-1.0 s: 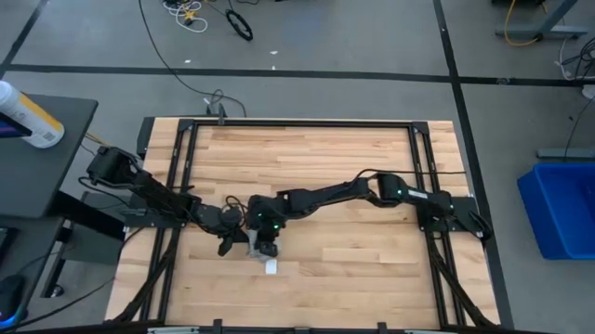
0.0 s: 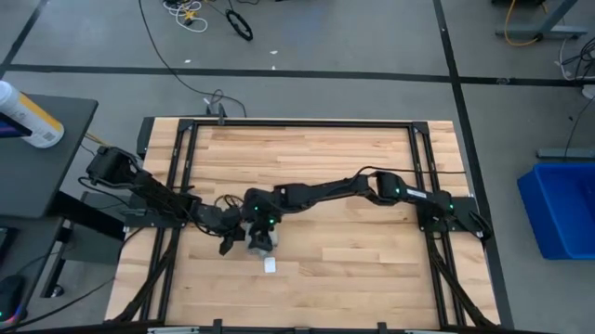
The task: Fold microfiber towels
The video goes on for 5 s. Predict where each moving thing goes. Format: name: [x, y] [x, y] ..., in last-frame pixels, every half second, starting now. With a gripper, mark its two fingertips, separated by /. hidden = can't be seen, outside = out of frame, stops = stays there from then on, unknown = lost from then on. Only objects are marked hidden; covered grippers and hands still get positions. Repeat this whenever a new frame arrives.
gray microfiber towel: [261, 241] [261, 241] [260, 241] [259, 239] [259, 227] [259, 215] stops
robot's left gripper: [249, 239]/[249, 239] [249, 239]/[249, 239] [249, 239]/[249, 240] [239, 244]/[238, 249] [237, 237]/[235, 242] [239, 230]/[237, 235] [238, 221]/[236, 226] [208, 185]/[207, 192] [211, 181]/[210, 187] [229, 194]/[229, 200] [227, 206]/[223, 213]
robot's right gripper: [249, 248]/[250, 235] [248, 242]/[248, 241] [254, 244]/[254, 244] [253, 245]/[253, 245] [250, 245]/[250, 243] [240, 235]/[238, 220] [261, 216]/[262, 206] [290, 206]/[288, 197] [390, 208]/[389, 206] [393, 210]/[392, 206] [380, 226]/[378, 220]

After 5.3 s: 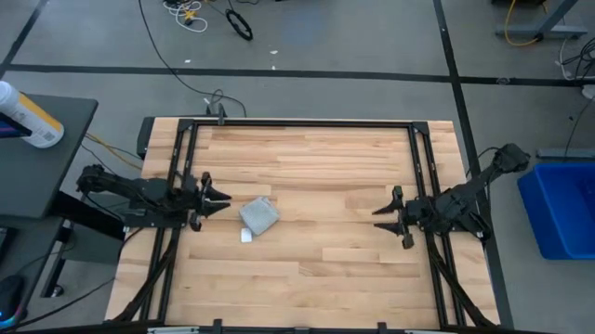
robot's left gripper: [232, 200]/[230, 206] [233, 188]/[233, 195] stops
robot's right gripper: [374, 226]/[372, 215] [363, 195]/[363, 182] [363, 201]/[364, 187] [367, 212]/[367, 199] [382, 219]/[380, 209] [387, 222]/[384, 209] [398, 221]/[392, 206] [442, 172]/[429, 162] [451, 159]/[439, 153] [448, 158]/[441, 154] [446, 156]/[444, 155]

